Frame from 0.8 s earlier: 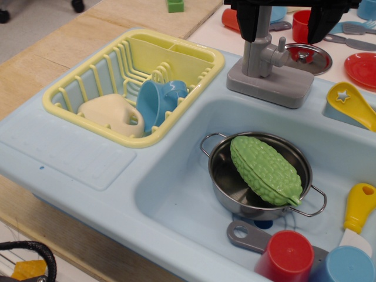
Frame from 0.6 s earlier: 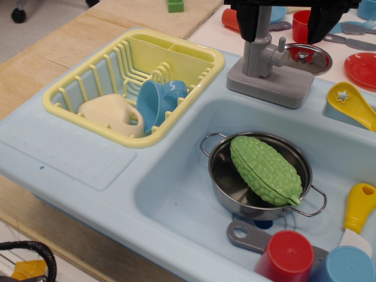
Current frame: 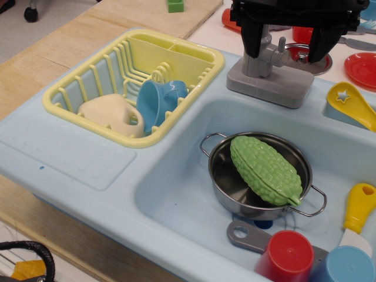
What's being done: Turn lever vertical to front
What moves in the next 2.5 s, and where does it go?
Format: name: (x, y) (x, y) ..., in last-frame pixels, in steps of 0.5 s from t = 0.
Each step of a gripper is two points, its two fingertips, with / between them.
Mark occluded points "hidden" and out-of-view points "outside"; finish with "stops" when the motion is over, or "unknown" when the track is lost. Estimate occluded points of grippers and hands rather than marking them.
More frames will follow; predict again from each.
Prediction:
black robot gripper: (253, 56)/(313, 62) (270, 54)/(315, 59) (276, 52)/(289, 54) (275, 56)/(284, 57) (272, 62)/(281, 61) (244, 97)/(252, 96)

